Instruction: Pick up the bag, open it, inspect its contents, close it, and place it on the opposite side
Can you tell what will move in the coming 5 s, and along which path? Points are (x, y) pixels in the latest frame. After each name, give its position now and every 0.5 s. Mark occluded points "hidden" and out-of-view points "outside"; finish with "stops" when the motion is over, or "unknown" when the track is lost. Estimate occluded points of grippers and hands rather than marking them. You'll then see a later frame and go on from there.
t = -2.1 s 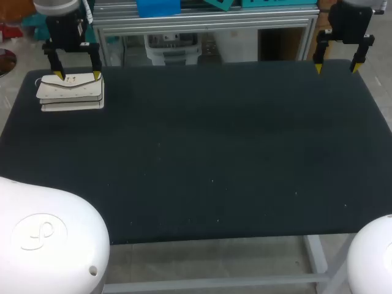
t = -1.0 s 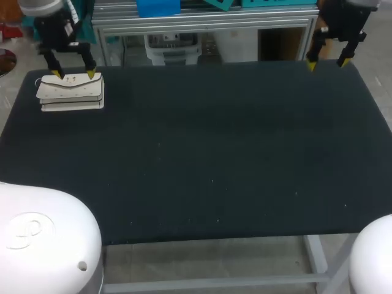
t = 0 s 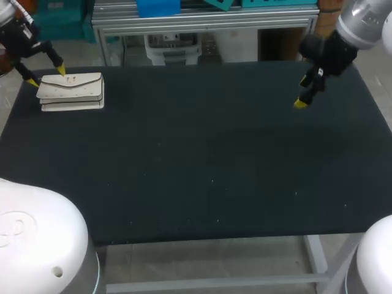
white handbag: (71, 92) (71, 92) (71, 92) (71, 92) (74, 92) (82, 97) (98, 106) (123, 118) (129, 121) (135, 124) (151, 127)
robot's left gripper: (49, 76) (48, 75) (37, 82) (40, 88) (43, 89) (51, 92) (69, 97) (94, 104) (100, 107) (104, 110) (121, 114)
robot's right gripper: (302, 93) (302, 94) (280, 106) (272, 115) (269, 119) (266, 118) (267, 122) stops

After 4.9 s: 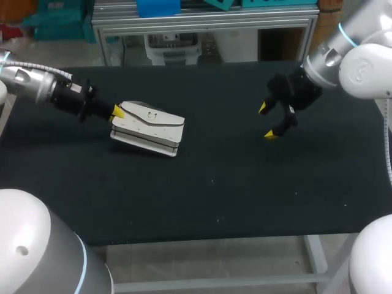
white handbag: (148, 128) (165, 125) (180, 125) (187, 133) (194, 140) (197, 143) stops
robot's left gripper: (118, 115) (135, 118) (150, 122) (155, 130) (163, 139) (159, 132) (136, 123) (125, 110) (125, 110) (127, 110) (130, 104)
robot's right gripper: (266, 122) (266, 122) (266, 122) (266, 122) (266, 122) (266, 122) (266, 121) (258, 119) (244, 128) (239, 130) (228, 138)

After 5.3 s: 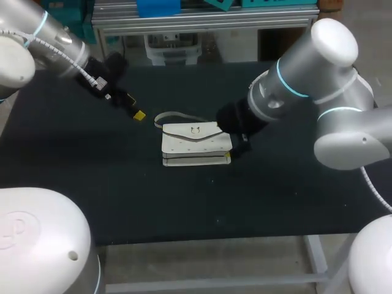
robot's left gripper: (135, 107) (138, 107) (139, 112) (141, 115) (140, 118) (143, 119) (145, 120) (159, 130) (170, 135) (176, 133) (179, 129)
robot's right gripper: (225, 138) (222, 144) (219, 144) (218, 143) (216, 142) (215, 147) stops

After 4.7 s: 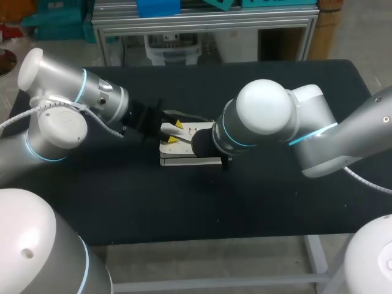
robot's left gripper: (177, 131) (179, 126) (176, 122) (173, 120) (173, 128) (179, 134) (182, 128) (172, 112) (174, 113) (174, 117) (179, 116)

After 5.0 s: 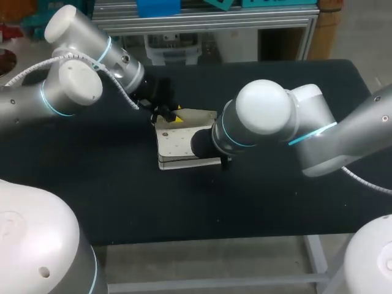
white handbag: (190, 139) (190, 138) (184, 131) (183, 124) (179, 116) (182, 118) (191, 120) (190, 119) (188, 119) (189, 113) (188, 112)
robot's left gripper: (179, 116) (179, 113) (178, 104) (174, 94) (171, 86) (174, 86) (180, 88) (181, 86) (180, 86) (180, 81) (179, 81)
robot's right gripper: (214, 149) (214, 149) (212, 142) (222, 125) (225, 116) (222, 110) (212, 101) (203, 106) (203, 112) stops

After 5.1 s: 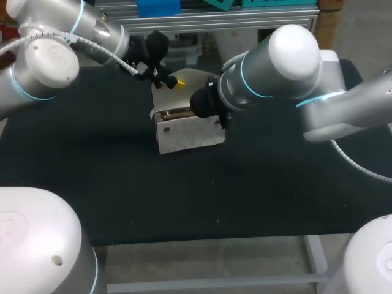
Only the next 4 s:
robot's right gripper: (204, 109) (204, 103) (201, 113) (205, 109) (201, 113) (202, 122) stops

